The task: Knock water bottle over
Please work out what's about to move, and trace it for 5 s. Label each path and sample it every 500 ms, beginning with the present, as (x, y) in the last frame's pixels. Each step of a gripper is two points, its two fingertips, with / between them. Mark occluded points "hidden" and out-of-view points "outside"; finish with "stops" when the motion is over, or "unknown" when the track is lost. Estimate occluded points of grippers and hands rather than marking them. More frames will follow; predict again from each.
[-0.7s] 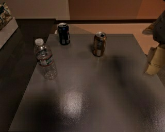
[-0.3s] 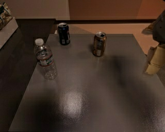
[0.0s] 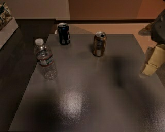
robot gripper: (142, 76)/(139, 33) (125, 75)/(122, 33) (108, 73)/(107, 32) (91, 70)/(93, 31) (75, 67)/(79, 29) (64, 67)/(69, 31) (55, 68)/(60, 33) (49, 72)/(53, 37) (44, 72)/(47, 40) (41, 68)/(44, 46) (44, 64)/(46, 50)

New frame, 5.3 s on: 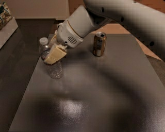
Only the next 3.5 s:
clear plastic water bottle: (51, 59) (65, 58) (79, 59) (91, 61) (95, 66) (96, 72) (97, 80) (98, 85)
robot gripper: (46, 63)/(48, 49) (60, 61)/(61, 48) (75, 63)/(75, 50) (88, 66)/(87, 53) (93, 72)/(92, 59) (93, 79)/(92, 66) (92, 88)/(90, 76) (92, 94)/(89, 83)

